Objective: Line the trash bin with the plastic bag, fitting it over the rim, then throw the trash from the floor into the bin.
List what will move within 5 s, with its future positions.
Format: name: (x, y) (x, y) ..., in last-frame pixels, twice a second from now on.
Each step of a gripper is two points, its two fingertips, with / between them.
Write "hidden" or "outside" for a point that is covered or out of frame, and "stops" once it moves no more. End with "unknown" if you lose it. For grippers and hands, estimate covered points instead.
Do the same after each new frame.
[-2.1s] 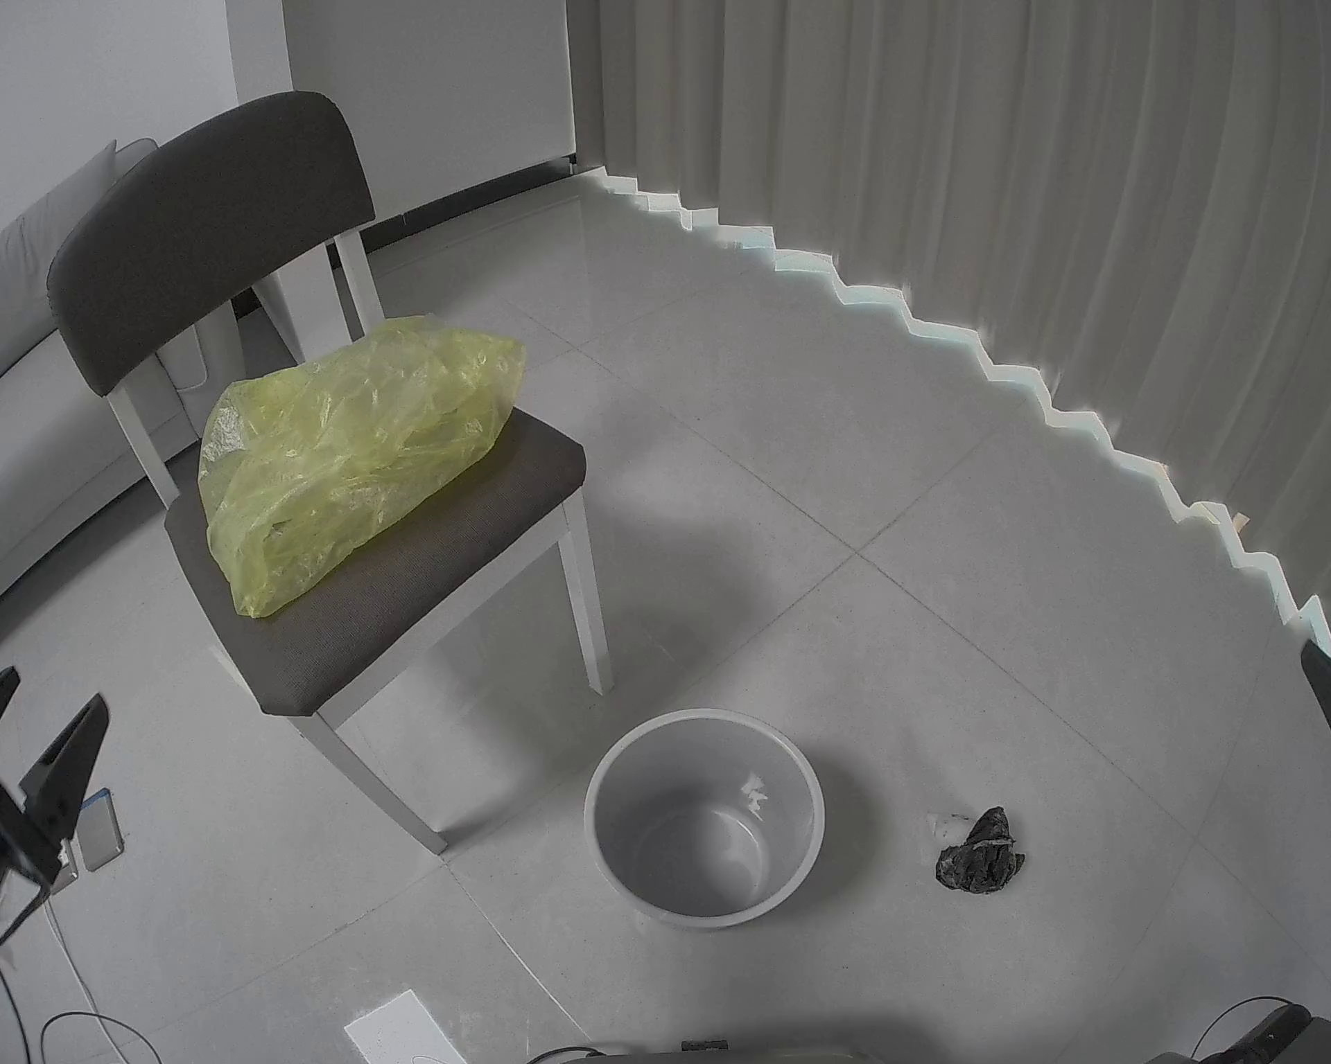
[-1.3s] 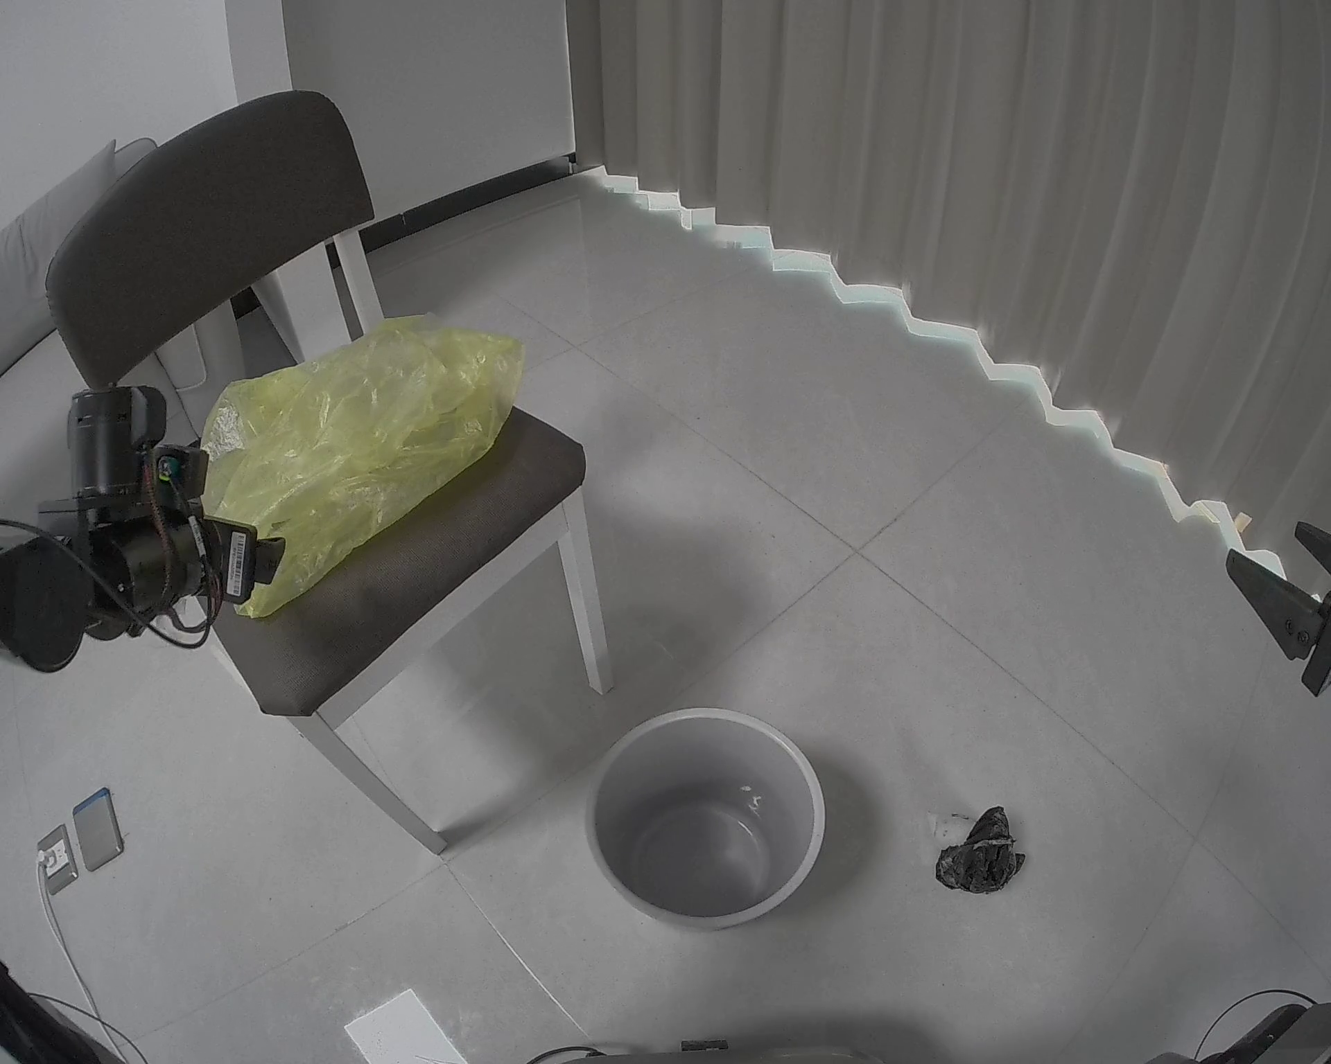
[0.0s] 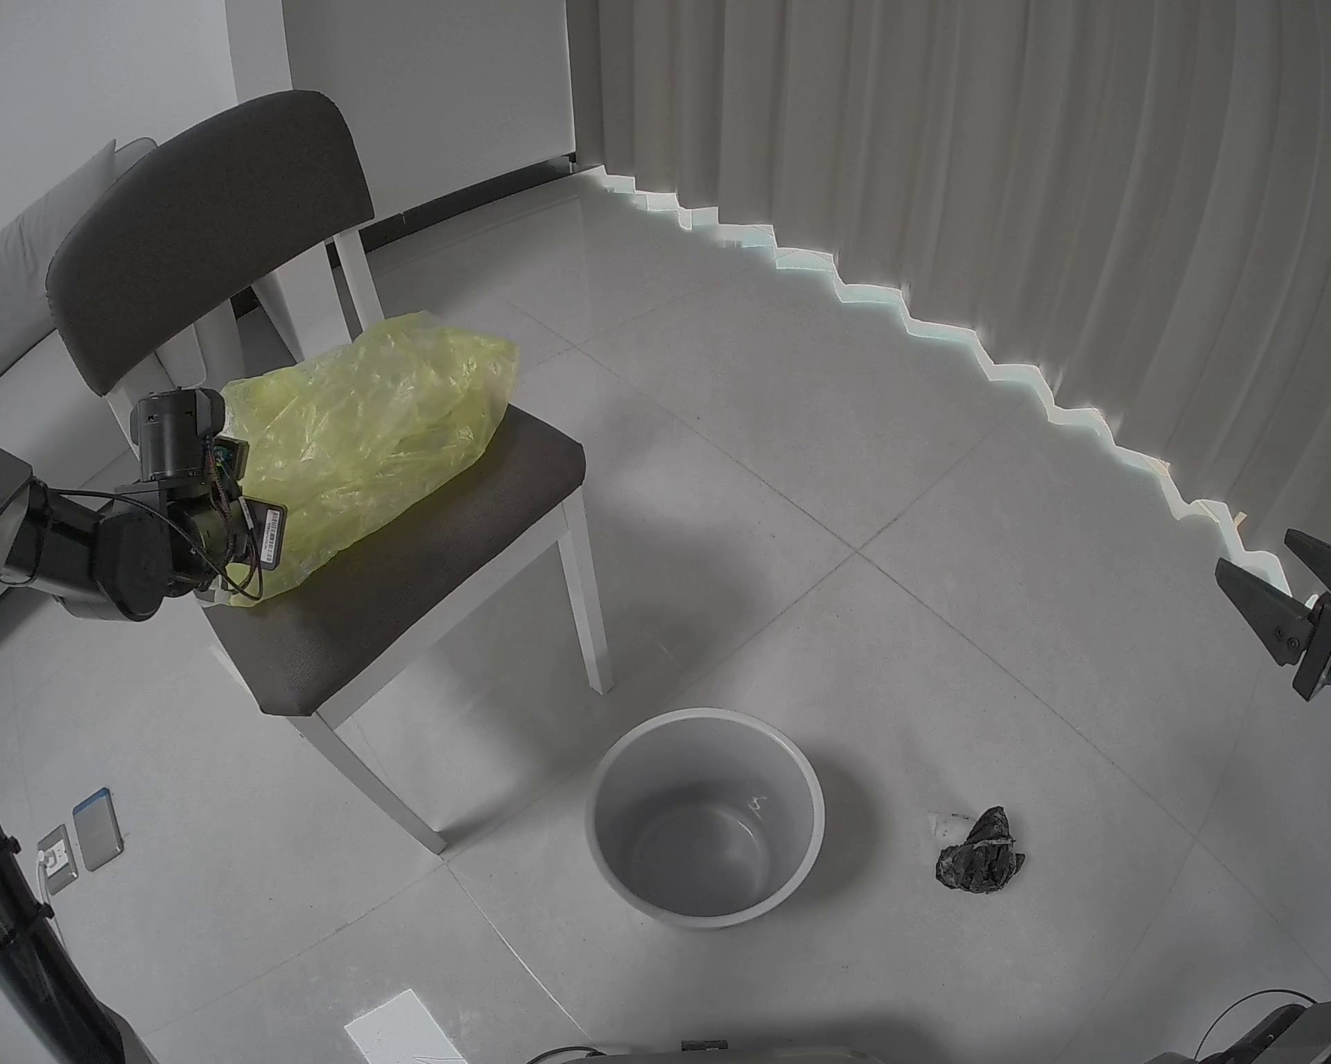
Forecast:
yellow plastic bag: (349, 447) (364, 438) (408, 407) (555, 455) (634, 499) (625, 508) (615, 518) (627, 517) (639, 524) (685, 583) (726, 692)
robot's left gripper: (246, 516)/(257, 519) (258, 448)/(263, 449) (296, 338)/(302, 341) (397, 356)/(402, 360) (446, 374)/(452, 380) (446, 340)/(452, 345) (447, 311)/(453, 316) (459, 287)/(465, 292) (475, 302)/(482, 307) (501, 406)/(509, 407) (547, 653)/(554, 653)
robot's right gripper: (1223, 565)/(1287, 539) (1211, 583)/(1274, 551) (1175, 611)/(1232, 555) (1133, 485)/(1186, 454) (1003, 425)/(1069, 424) (980, 612)/(1047, 579) (891, 729)/(967, 671) (793, 686)/(880, 647) (839, 677)/(843, 675) (888, 683)/(892, 682) (895, 742)/(899, 741)

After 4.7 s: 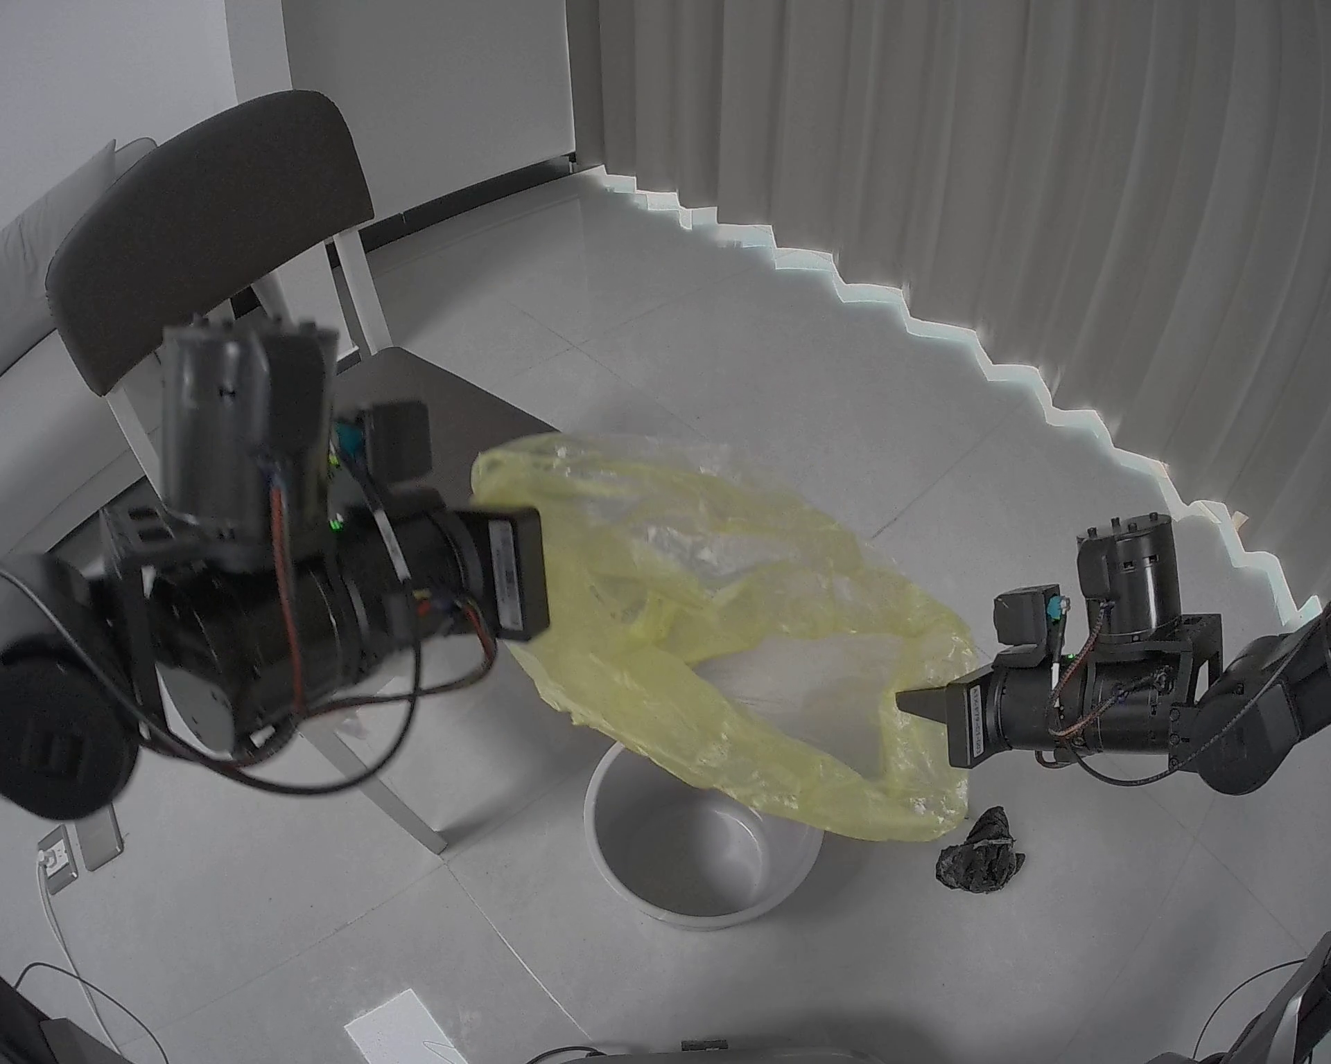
yellow plastic bag: (724, 638) (728, 729) (728, 775) (718, 808) (709, 812) (700, 815) (698, 815) (700, 812) stops
robot's left gripper: (537, 533)/(545, 533) (555, 693)/(561, 693) (576, 732)/(581, 732) (574, 779)/(579, 779) (539, 836)/(544, 837) (543, 838)/(548, 838) (540, 812)/(544, 812) (552, 794)/(557, 794) (557, 774)/(562, 773) (563, 753)/(567, 753) (564, 749)/(569, 749)
robot's right gripper: (900, 700)/(904, 699) (886, 771)/(890, 770) (848, 773)/(851, 771) (829, 782)/(832, 781) (852, 820)/(856, 818) (843, 817)/(846, 815) (824, 795)/(827, 794) (820, 792)/(893, 761) (801, 753)/(874, 725) (807, 748)/(877, 722) (853, 737)/(921, 717)

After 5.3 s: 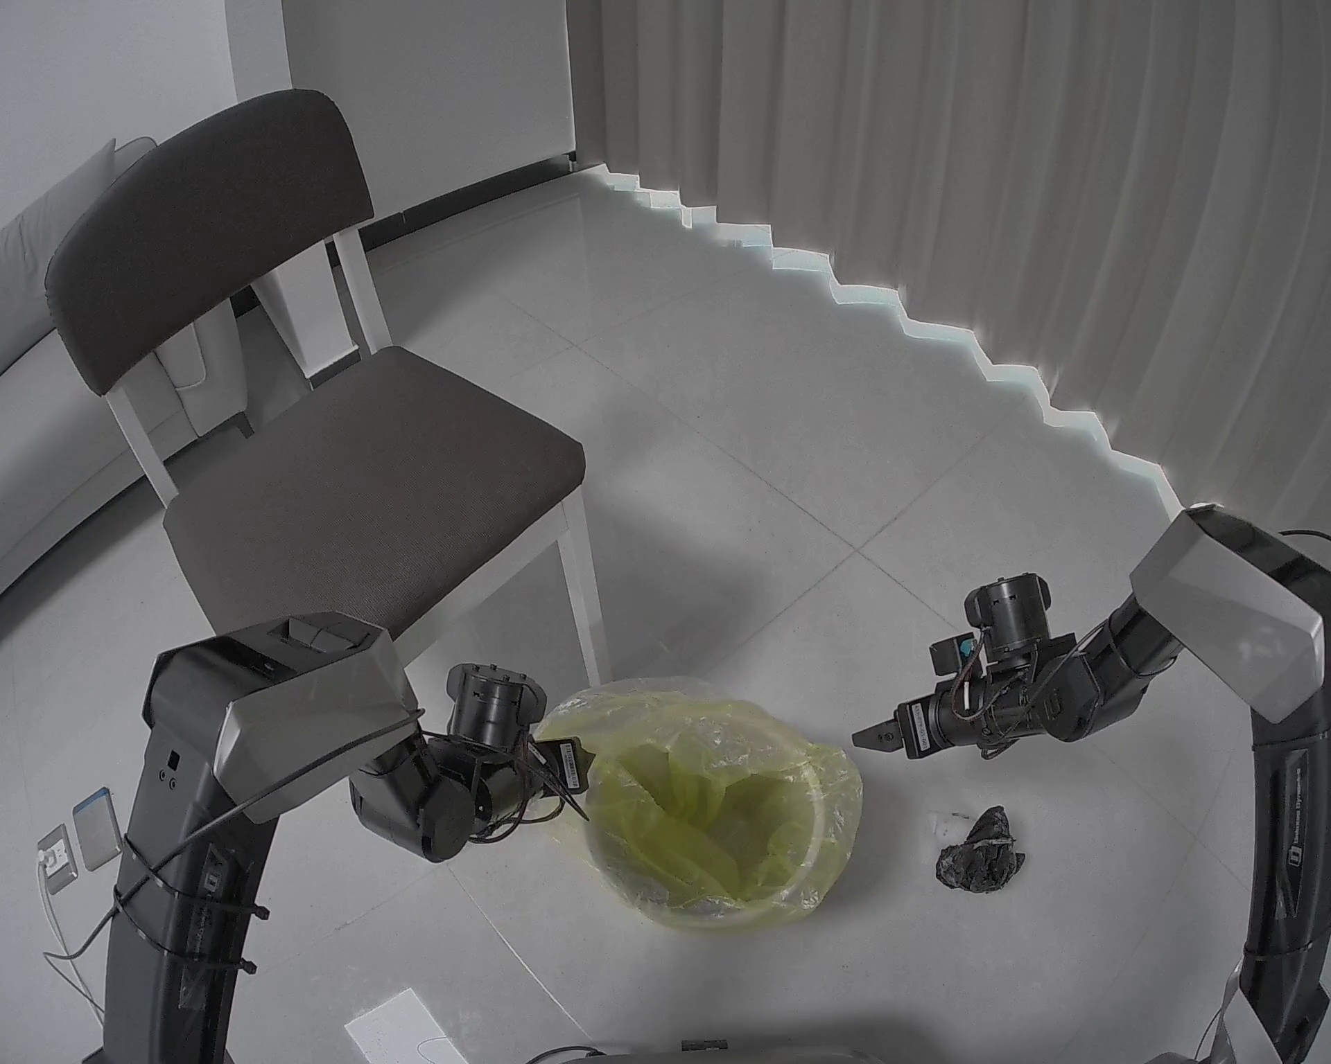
robot's left gripper: (537, 760)/(590, 756) (482, 776)/(571, 773) (518, 720)/(611, 733) (556, 683)/(643, 694) (543, 700)/(625, 708) (521, 701)/(608, 702) (497, 747)/(586, 753) (515, 727)/(600, 737) (511, 696)/(598, 698) (506, 691)/(598, 693) (556, 713)/(648, 737)
robot's right gripper: (857, 739)/(927, 717) (839, 750)/(911, 722) (831, 779)/(902, 750) (829, 779)/(899, 753) (834, 782)/(903, 758) (843, 809)/(912, 783) (858, 803)/(927, 774) (905, 761)/(975, 736) (892, 769)/(962, 741) (834, 796)/(905, 763) (849, 801)/(920, 765)

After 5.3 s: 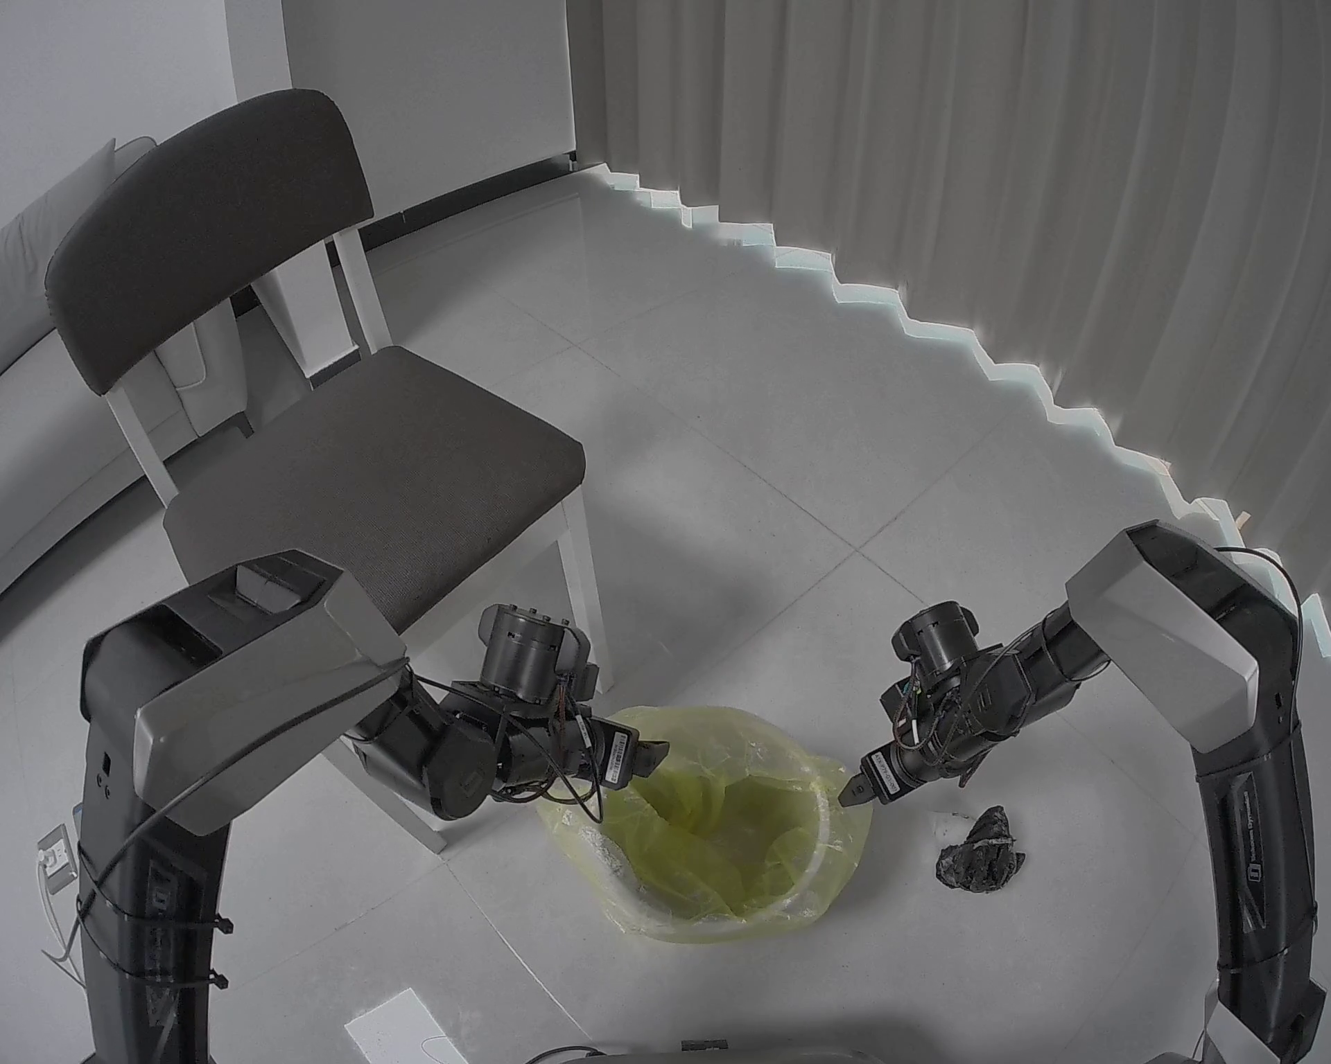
yellow plastic bag: (705, 821) (705, 822) (705, 826) (712, 827) (722, 827) (717, 830) (702, 835) (700, 835) (701, 817) (701, 787) (701, 775)
crumpled black and white trash: (977, 852) (977, 852) (977, 852) (977, 852) (977, 852) (977, 852) (977, 852) (977, 852) (975, 836) (971, 811) (969, 800)
robot's left gripper: (574, 723)/(662, 754) (596, 698)/(680, 724) (598, 694)/(678, 715) (578, 640)/(664, 642) (551, 638)/(639, 638) (533, 647)/(622, 649) (526, 660)/(616, 662) (524, 669)/(613, 671) (513, 686)/(603, 693) (509, 667)/(599, 672) (511, 673)/(602, 679)
robot's right gripper: (846, 799)/(917, 763) (849, 800)/(920, 763) (850, 797)/(922, 760) (868, 798)/(940, 764) (913, 779)/(984, 752) (880, 788)/(951, 756) (828, 798)/(899, 759) (846, 800)/(917, 762) (910, 756)/(983, 726) (941, 737)/(1011, 713) (941, 682)/(1007, 666)

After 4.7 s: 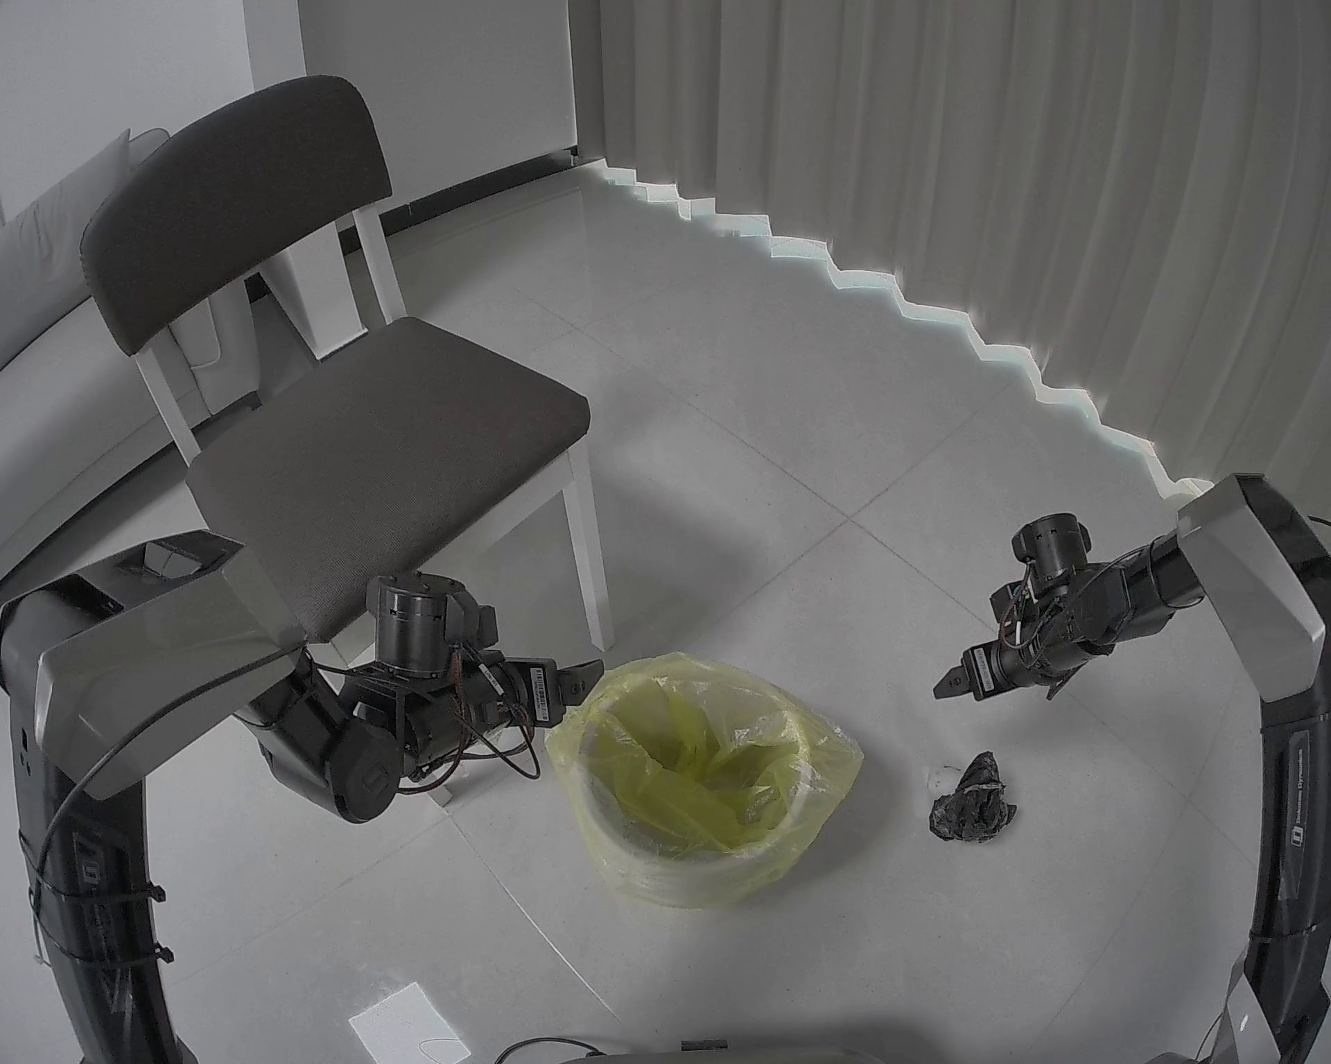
crumpled black and white trash: (969, 800) (969, 800) (969, 800) (969, 800) (969, 800) (968, 793) (902, 744) (794, 668) (731, 661) (697, 700) (708, 711)
robot's left gripper: (509, 670)/(600, 675) (512, 678)/(602, 684) (506, 697)/(596, 705) (509, 706)/(597, 714) (510, 704)/(599, 712) (509, 703)/(597, 710) (506, 700)/(595, 707) (457, 684)/(548, 689) (402, 673)/(494, 676) stops
robot's right gripper: (941, 694)/(1011, 674) (942, 702)/(1007, 685) (945, 750)/(1010, 730) (955, 831)/(1019, 808) (953, 824)/(1018, 802) (973, 800)/(988, 794) (986, 709)/(989, 708) (872, 612)/(876, 610) (752, 704)/(757, 700) (737, 704)/(741, 701) (755, 682)/(759, 680)

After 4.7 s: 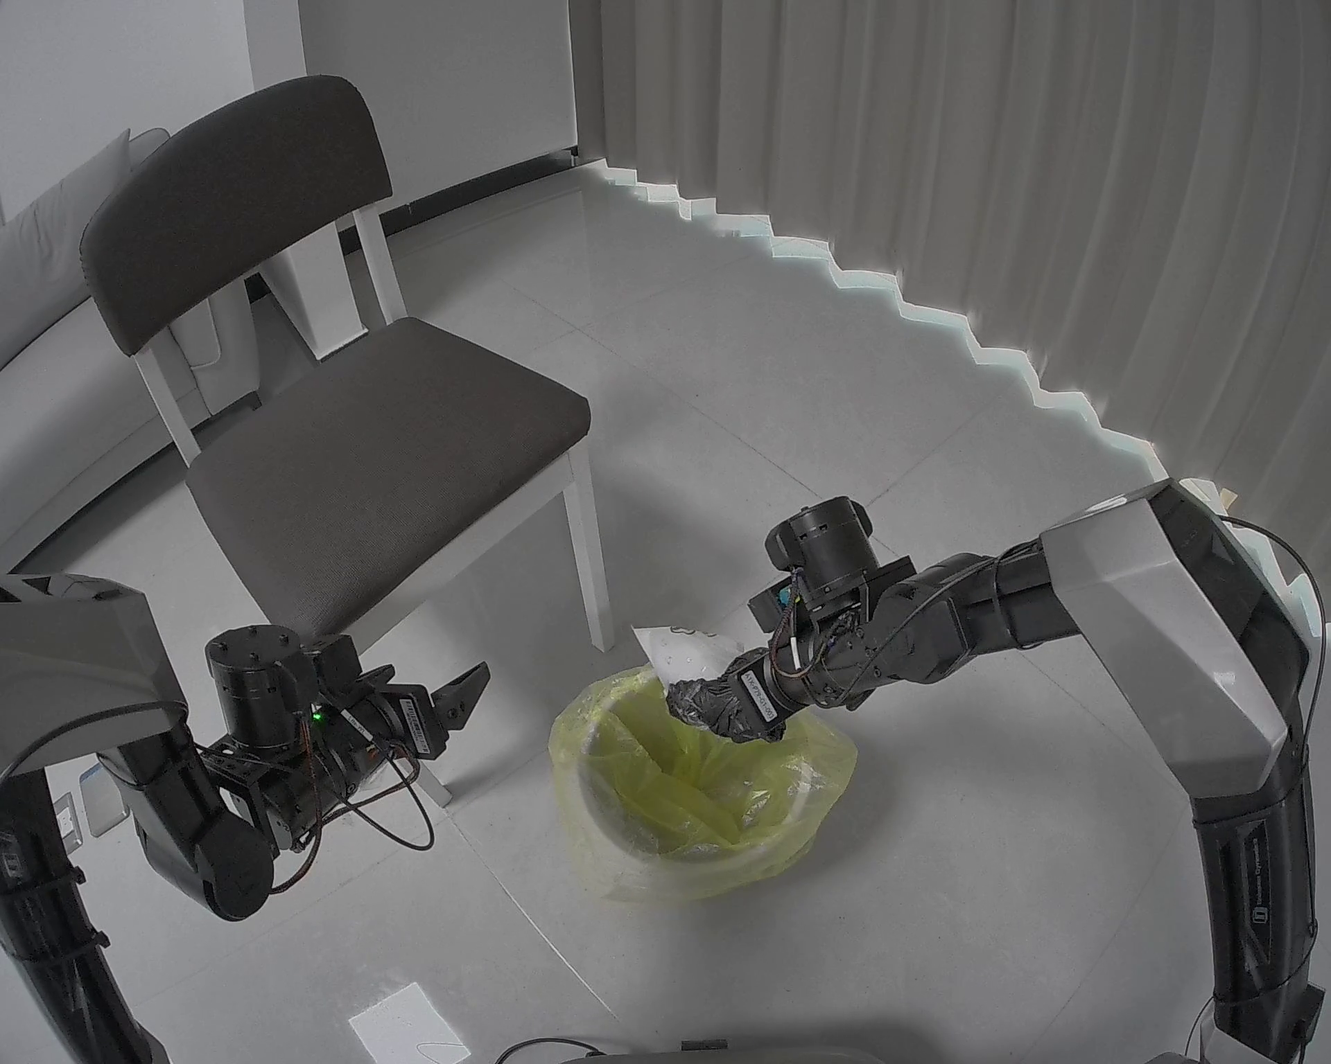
crumpled black and white trash: (711, 686) (706, 728) (702, 766) (705, 782) (709, 799) stops
robot's left gripper: (396, 676)/(486, 678) (407, 684)/(498, 688) (392, 689)/(482, 693) (394, 698)/(484, 702) (400, 707)/(489, 712) (401, 715)/(491, 721) (403, 717)/(492, 722) (403, 710)/(493, 715) (392, 666)/(484, 671) (319, 632)/(418, 633) (145, 637)/(225, 650)
robot's right gripper: (748, 689)/(753, 687) (745, 702)/(749, 700) (730, 781)/(734, 778) (727, 796)/(735, 790) (699, 808)/(774, 755) (766, 753)/(843, 709) (821, 744)/(895, 709) (820, 754)/(892, 720) (870, 703)/(947, 669) (990, 550)/(1077, 519) (1255, 518)/(1316, 491)

